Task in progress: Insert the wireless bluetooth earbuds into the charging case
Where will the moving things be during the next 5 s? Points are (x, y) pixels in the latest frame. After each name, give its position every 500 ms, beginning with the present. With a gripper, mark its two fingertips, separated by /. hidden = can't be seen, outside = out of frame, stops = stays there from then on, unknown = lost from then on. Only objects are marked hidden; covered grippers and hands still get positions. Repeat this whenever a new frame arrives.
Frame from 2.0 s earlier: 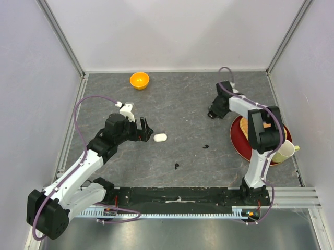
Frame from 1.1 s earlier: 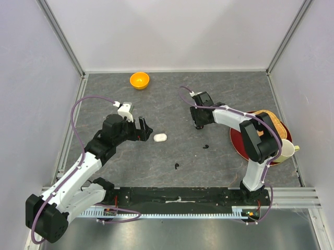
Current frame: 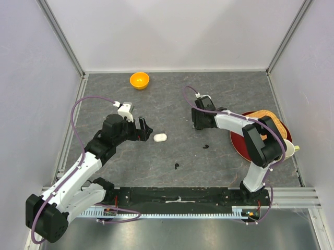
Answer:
black charging case: hidden hidden hidden (192, 121) (188, 115) (188, 121) (181, 127) (175, 130) (171, 131) (171, 131) (168, 131)
robot's left gripper: (137, 128)/(152, 130) (137, 128)/(152, 130) (137, 128)/(152, 130) (136, 126)/(151, 128) (138, 122)/(152, 126) (155, 121)/(165, 127) (164, 124)/(172, 129) (168, 127)/(176, 130) (172, 130)/(177, 132) (174, 132)/(176, 132) (171, 132)/(173, 133)
robot's right gripper: (195, 126)/(206, 125) (196, 126)/(205, 126) (196, 126)/(205, 125) (194, 126)/(201, 125) (186, 117)/(191, 112) (188, 128)/(191, 119) (180, 135)/(183, 126) (174, 137)/(176, 127) (171, 137)/(174, 127) (171, 137)/(174, 127) (169, 137)/(177, 118)

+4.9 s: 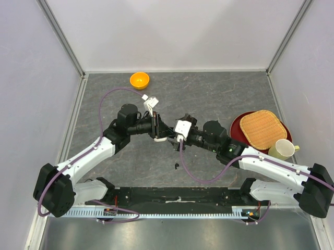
black charging case: (170, 131) (163, 130) (157, 129) (151, 129) stops
robot's left gripper: (174, 132)/(175, 133) (163, 124)/(165, 125) (153, 123)/(156, 126) (151, 128)/(154, 132) (154, 128)/(157, 132) (154, 127)/(157, 131) (154, 127)/(157, 131) (153, 127)/(157, 134) (153, 125)/(157, 132) stops
robot's right gripper: (169, 139)/(175, 121) (176, 133)/(188, 117) (182, 109)/(197, 107) (169, 116)/(174, 122) (155, 124)/(158, 131) (153, 126)/(154, 132) stops

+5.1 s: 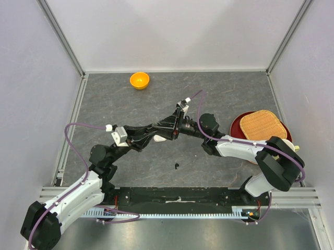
robot's left gripper: (155, 126)/(157, 130) (153, 126)/(155, 130) (157, 129)/(159, 133) (158, 130)/(160, 134) (159, 132)/(161, 137) (157, 130)/(159, 135) (158, 129)/(160, 134) (158, 130)/(160, 134) (159, 134)/(161, 139) (159, 135)/(160, 140) (156, 136)/(158, 141)
robot's right gripper: (152, 126)/(152, 131) (155, 124)/(160, 129) (160, 129)/(170, 125) (158, 132)/(169, 127) (156, 129)/(167, 125) (156, 131)/(165, 126) (156, 132)/(166, 127) (156, 133)/(166, 128) (156, 130)/(167, 126) (157, 128)/(167, 124) (193, 108)/(206, 113)

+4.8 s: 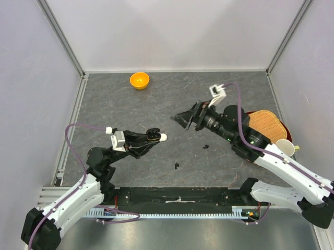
black earbud: (206, 147) (206, 147) (206, 147) (206, 147) (206, 147) (206, 147) (206, 147) (205, 146) (204, 145) (199, 146) (195, 147)
robot's right gripper: (172, 115)/(183, 113) (202, 129)/(216, 138) (207, 137)/(217, 146) (205, 138)/(212, 146) (204, 139)/(210, 146) (205, 141)/(210, 147) (205, 142)/(209, 147) (206, 143)/(209, 146) (204, 142)/(206, 143) (194, 144)/(196, 144) (191, 144)/(200, 143)

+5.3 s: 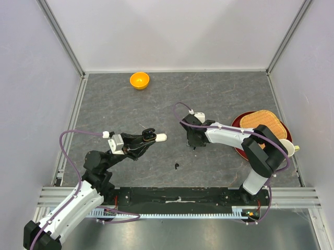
robot's right gripper: (191, 144)/(198, 144) (193, 144)/(198, 145) (194, 145)/(198, 146) (194, 145)/(197, 146) (195, 144)/(197, 144) (190, 127)/(192, 127) (179, 117)/(181, 117) (163, 122)/(165, 121) (155, 126)/(157, 125) stops

